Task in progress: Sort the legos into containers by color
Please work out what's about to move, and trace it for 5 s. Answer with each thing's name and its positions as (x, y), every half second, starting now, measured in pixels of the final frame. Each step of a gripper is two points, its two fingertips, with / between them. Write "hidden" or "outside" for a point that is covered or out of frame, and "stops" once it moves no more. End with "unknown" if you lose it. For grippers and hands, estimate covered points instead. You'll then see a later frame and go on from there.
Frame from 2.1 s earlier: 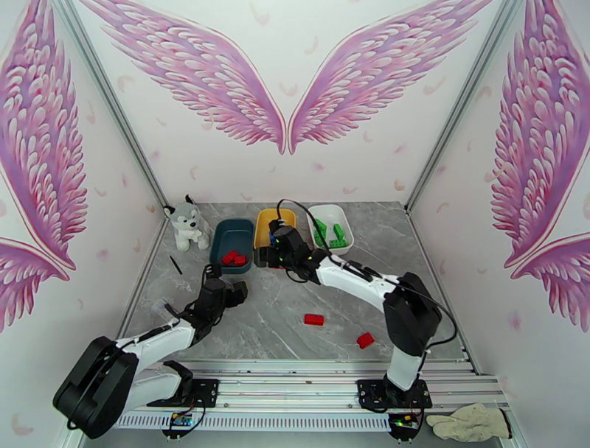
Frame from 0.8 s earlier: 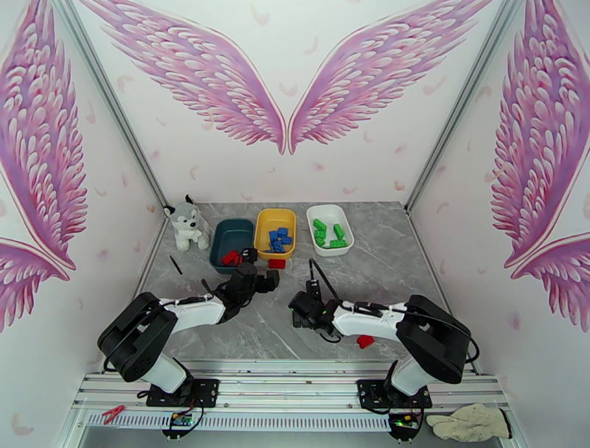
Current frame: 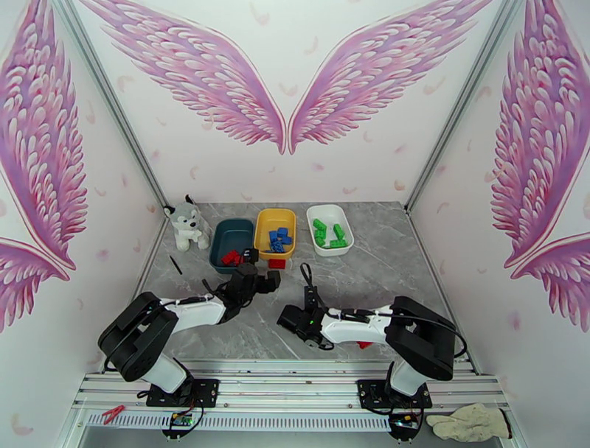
left gripper: (243, 279)/(276, 276) (216, 281)/(248, 275) (192, 290)/(225, 280) (203, 290)/(236, 284) (216, 289)/(247, 285) (228, 287)/(253, 284) (232, 289)/(252, 285) (231, 289)/(252, 286) (228, 291)/(249, 287) (225, 289)/(248, 286) (199, 282)/(229, 274)
right gripper: (301, 322)/(319, 319) (267, 297)/(286, 294) (237, 253)/(254, 249) (244, 254)/(268, 250) (265, 265)/(294, 261) (291, 282)/(323, 277) (292, 284)/(324, 281) (287, 285)/(319, 281) (280, 285)/(312, 279) (277, 284)/(309, 278) (253, 306)/(267, 285)

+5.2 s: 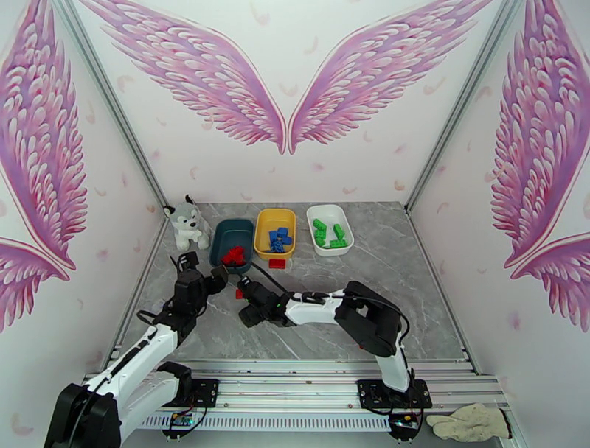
long red lego brick: (236, 252) (236, 252) (236, 252) (236, 252) (233, 252) (225, 251) stops
small red lego brick: (242, 293) (242, 293) hidden hidden (237, 244) hidden (245, 237) stops
left gripper: (188, 278)/(221, 269) (186, 286)/(219, 276) (186, 286)/(219, 276) (189, 285)/(222, 275) (179, 283)/(212, 270) (187, 289)/(219, 278) (216, 287)/(248, 284) (247, 277)/(278, 278) (262, 267)/(289, 271) (267, 263)/(291, 268) (267, 264)/(285, 267)
right gripper: (243, 315)/(251, 288) (235, 301)/(247, 283) (236, 292)/(245, 281) (246, 294)/(255, 283) (237, 259)/(247, 249) (236, 253)/(261, 240) (266, 270)/(296, 263) (302, 281)/(332, 278) (308, 280)/(340, 279) stops

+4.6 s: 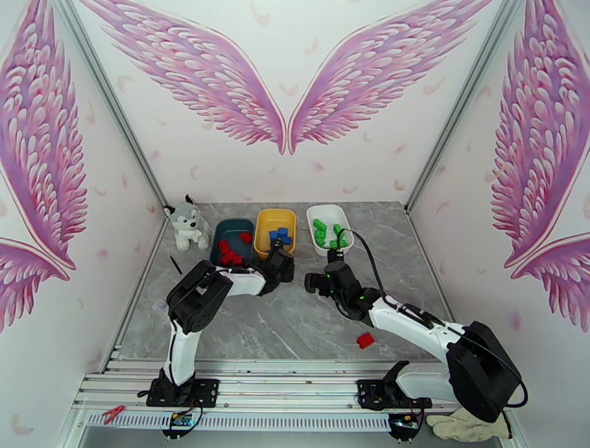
small red lego brick: (365, 340) (365, 340) (365, 340) (365, 340) (365, 340) (365, 340) (365, 340) (365, 340) (365, 340) (359, 330) (327, 296)
left gripper: (267, 263)/(290, 267) (266, 265)/(284, 268) (258, 263)/(279, 266) (247, 257)/(273, 260) (236, 252)/(267, 254) (267, 270)/(292, 281) (307, 295)/(325, 317) (348, 320)/(358, 352) (360, 327)/(369, 350) (356, 323)/(362, 336) (323, 291)/(332, 302)
right gripper: (309, 280)/(341, 279) (309, 280)/(341, 279) (312, 283)/(344, 282) (317, 287)/(349, 288) (322, 291)/(354, 293) (335, 286)/(367, 292) (350, 280)/(382, 289) (365, 273)/(397, 285) (370, 273)/(403, 286) (368, 274)/(401, 287) (347, 281)/(380, 289)

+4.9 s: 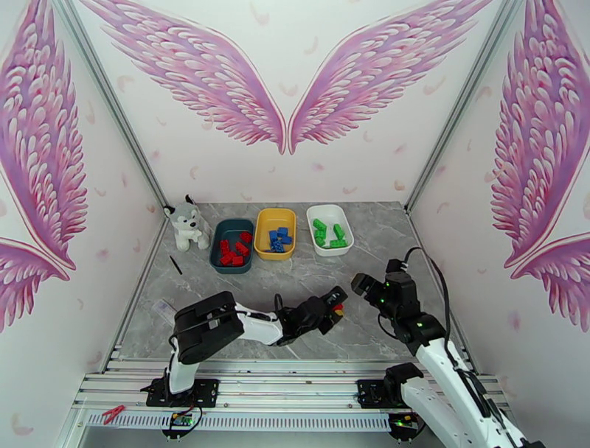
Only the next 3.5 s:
small red lego brick: (336, 307) (291, 253) hidden (230, 233) stops
left gripper: (333, 301)/(340, 313) (283, 251)/(297, 257) (238, 232)/(252, 232) (205, 242)/(234, 237) (168, 260)/(206, 246) (163, 253)/(205, 242) (160, 273)/(199, 263) (175, 268)/(211, 264)
right gripper: (357, 279)/(389, 289) (310, 287)/(342, 288) (291, 284)/(322, 281) (296, 282)/(328, 279) (311, 269)/(347, 271) (322, 259)/(361, 264) (353, 261)/(394, 265) (354, 267)/(390, 267)

